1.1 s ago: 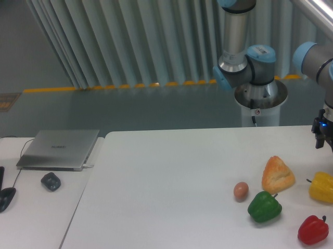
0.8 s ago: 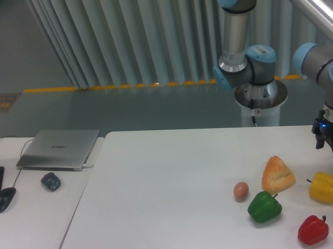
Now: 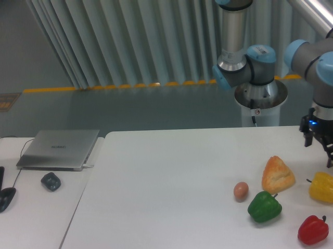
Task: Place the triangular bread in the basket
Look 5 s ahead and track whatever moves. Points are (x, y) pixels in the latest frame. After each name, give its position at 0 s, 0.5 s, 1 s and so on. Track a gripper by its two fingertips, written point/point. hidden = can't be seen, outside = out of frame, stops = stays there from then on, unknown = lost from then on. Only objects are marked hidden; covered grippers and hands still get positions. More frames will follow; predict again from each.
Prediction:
gripper: (326, 164)/(304, 145) (286, 163)/(265, 147) (277, 165)/(259, 148) (276, 169)/(259, 152) (278, 172)/(261, 155) (281, 173)/(266, 158) (276, 167)/(274, 166) (274, 160)/(274, 160) (314, 152)/(314, 152) outside outside

